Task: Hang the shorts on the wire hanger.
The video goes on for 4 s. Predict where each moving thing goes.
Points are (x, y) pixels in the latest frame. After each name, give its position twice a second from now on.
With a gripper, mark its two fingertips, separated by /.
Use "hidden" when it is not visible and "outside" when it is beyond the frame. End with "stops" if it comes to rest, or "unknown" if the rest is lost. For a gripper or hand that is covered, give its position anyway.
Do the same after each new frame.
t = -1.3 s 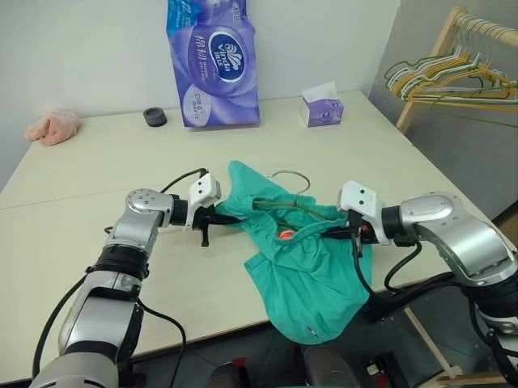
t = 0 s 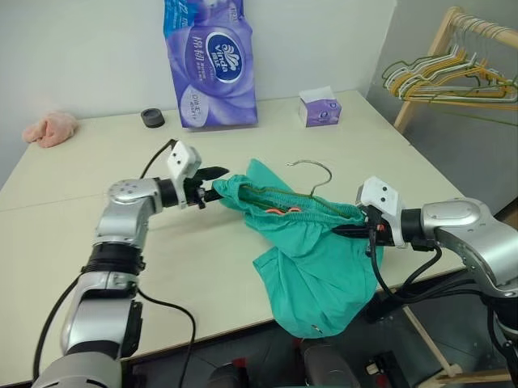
teal shorts: (309, 251) (328, 245) (402, 230) (479, 204) (499, 229) (502, 231) (501, 231) (496, 230) (492, 228)
green wire hanger: (301, 203) (342, 195) (443, 183) hidden hidden hidden hidden hidden hidden
left gripper: (229, 171)/(233, 193) (258, 181)/(264, 210) (343, 175)/(344, 212) (422, 132)/(429, 174) (465, 101)/(470, 149) (476, 108)/(480, 156) (479, 131)/(481, 176) (447, 140)/(450, 181) (284, 148)/(304, 163)
right gripper: (332, 229)/(332, 231) (359, 226)/(359, 229) (445, 223)/(445, 226) outside outside outside outside outside (384, 156)/(415, 149)

